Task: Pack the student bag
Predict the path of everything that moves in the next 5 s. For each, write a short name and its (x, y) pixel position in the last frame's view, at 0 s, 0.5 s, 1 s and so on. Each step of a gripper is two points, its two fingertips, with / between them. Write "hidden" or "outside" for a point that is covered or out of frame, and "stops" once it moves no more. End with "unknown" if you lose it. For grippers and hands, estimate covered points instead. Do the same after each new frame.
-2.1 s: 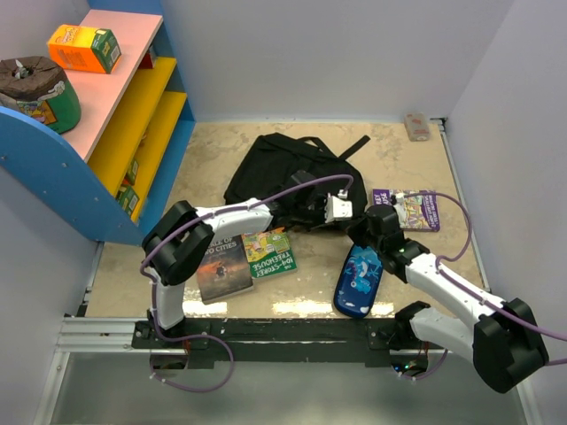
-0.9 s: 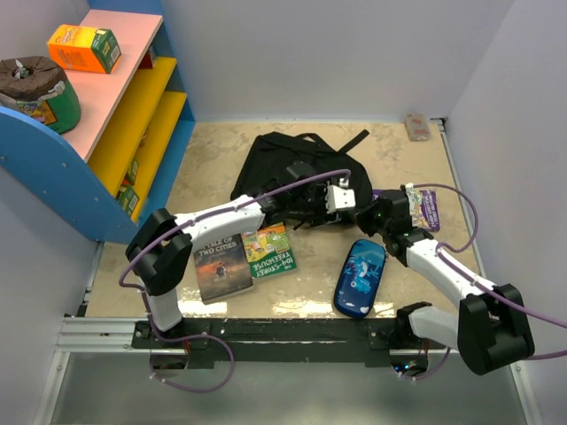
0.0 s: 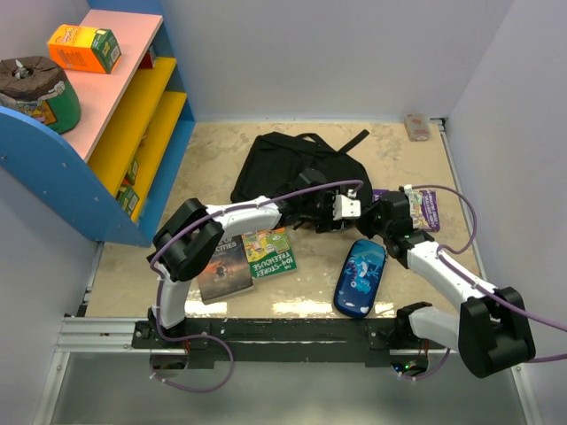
black backpack: (300, 180) (300, 180) (299, 184) (301, 190) (301, 195) (298, 196) stops
robot's left gripper: (341, 204)/(341, 226) (342, 210)/(343, 223) (335, 224)/(335, 226) (328, 231)/(328, 233) (315, 240)/(314, 242) (304, 242)/(302, 245) (307, 223)/(306, 238) (330, 212)/(341, 237) (340, 234)/(342, 240) (330, 247)/(330, 247) (317, 253)/(316, 255)
robot's right gripper: (348, 215)/(348, 215) (348, 215)/(348, 215) (350, 212)/(350, 212) (362, 212)/(362, 212) (371, 192)/(371, 192) (362, 190)/(362, 190) (357, 183)/(357, 183) (359, 188)/(359, 188) (358, 188)/(358, 188) (352, 185)/(352, 185) (344, 178)/(344, 178)

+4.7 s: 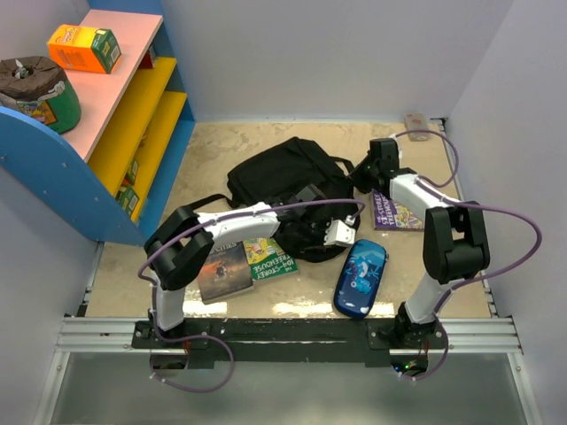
black backpack: (297, 197) (295, 194) (296, 196) (297, 197) (297, 197) (297, 197) (297, 198) (296, 198) (291, 198) (283, 198) (283, 198)
robot's left gripper: (325, 251)/(325, 251) (311, 256)/(310, 260) (303, 238)/(301, 246) (296, 226)/(293, 255) (301, 218)/(297, 246) (304, 211)/(304, 238) (302, 224)/(301, 251) (303, 236)/(303, 236) (293, 187)/(293, 187) (292, 190)/(292, 190) (288, 198)/(288, 198)
robot's right gripper: (349, 178)/(349, 178) (338, 177)/(340, 179) (340, 159)/(350, 168) (334, 187)/(345, 193) (338, 230)/(344, 232) (344, 249)/(345, 249) (343, 248)/(343, 248) (348, 239)/(348, 239) (392, 189)/(403, 197) (424, 199)/(441, 213) (429, 199)/(444, 214)

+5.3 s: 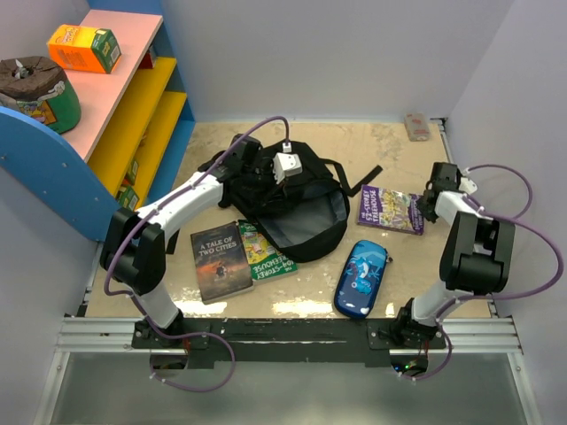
black backpack: (283, 198) (282, 198) (282, 197) (279, 197) (277, 196) (274, 195) (274, 195) (273, 195) (264, 189) stops
purple Treehouse book: (392, 210) (382, 211) (382, 212) (376, 207) (371, 203) (365, 198) (364, 197) (362, 197) (347, 191) (340, 190) (340, 175)
robot's left gripper: (286, 196)/(286, 196) (284, 192)/(284, 192) (285, 191)/(285, 191) (285, 191)/(285, 191) (284, 192)/(284, 192) (283, 193)/(283, 193) (283, 194)/(283, 194) (282, 196)/(282, 196) (279, 200)/(279, 200) stops
robot's right gripper: (423, 212)/(425, 214) (400, 214)/(408, 224) (395, 193)/(412, 203) (405, 213)/(424, 229) (371, 219)/(384, 235) (335, 200)/(353, 216) (378, 191)/(397, 206) (370, 199)/(384, 209) (351, 192)/(363, 199) (347, 196)/(350, 197) (348, 185)/(350, 186)

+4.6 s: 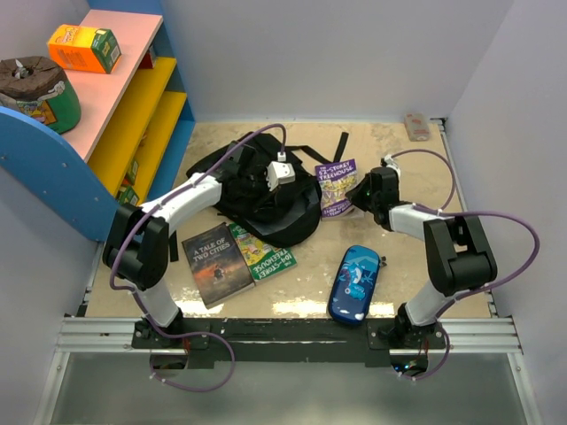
black backpack: (261, 189) (263, 190) (263, 191) (263, 192) (267, 194) (270, 191) (272, 194) (278, 189) (285, 189) stops
purple Treehouse book: (339, 189) (340, 171) (335, 174) (318, 206) (282, 218) (283, 206) (294, 209) (299, 201) (308, 206) (312, 210) (309, 211)
robot's left gripper: (277, 205)/(277, 205) (278, 197)/(278, 197) (269, 174)/(269, 174) (275, 167)/(275, 167) (289, 184)/(289, 184) (289, 189)/(289, 189) (291, 183)/(291, 183) (310, 168)/(310, 168) (306, 190)/(306, 190) (293, 205)/(293, 205) (289, 196)/(289, 196)
robot's right gripper: (347, 196)/(348, 196) (349, 175)/(350, 176) (348, 171)/(350, 172) (330, 206)/(332, 207) (287, 211)/(289, 212) (292, 197)/(294, 198) (304, 180)/(326, 189) (290, 238)/(306, 238) (275, 257)/(296, 254) (258, 260)/(281, 253) (230, 268)/(251, 257)

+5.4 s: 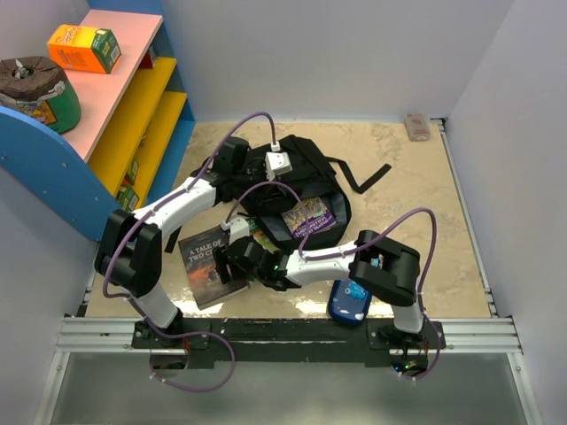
dark A Tale of Two Cities book: (214, 267) (199, 270) (197, 272) (217, 278) (229, 282) (227, 282) (215, 282) (239, 293) (263, 303) (278, 309) (280, 310)
robot's left gripper: (286, 194)/(286, 194) (285, 193)/(285, 193) (284, 193)/(284, 193) (277, 181)/(277, 181) stops
robot's right gripper: (217, 270)/(236, 259) (208, 276)/(224, 268) (217, 268)/(218, 268) (240, 230)/(240, 230) (250, 269)/(263, 262) (252, 292)/(272, 283) (241, 284)/(244, 283) (245, 289)/(246, 288) (280, 217)/(280, 217) (288, 246)/(300, 240) (278, 283)/(290, 272)

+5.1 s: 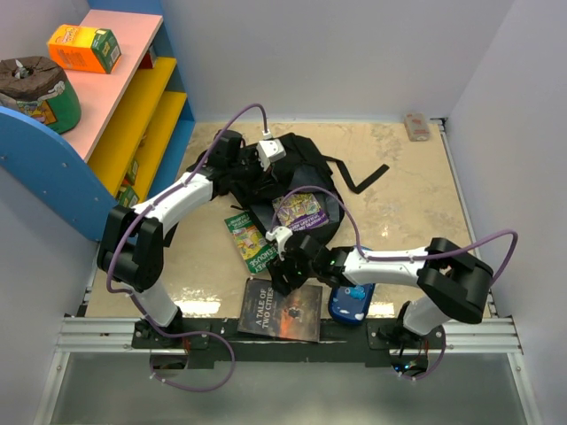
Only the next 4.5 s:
dark A Tale of Two Cities book: (280, 310) (280, 311) (278, 313) (278, 319) (278, 316) (289, 248) (315, 203) (351, 199) stops
robot's right gripper: (273, 288)/(285, 275) (269, 291)/(276, 281) (271, 288)/(272, 288) (271, 295)/(274, 290) (275, 292)/(275, 292) (297, 200)/(297, 200) (312, 133)/(312, 133) (311, 146)/(328, 142) (381, 179)/(409, 193) (370, 210)/(392, 229)

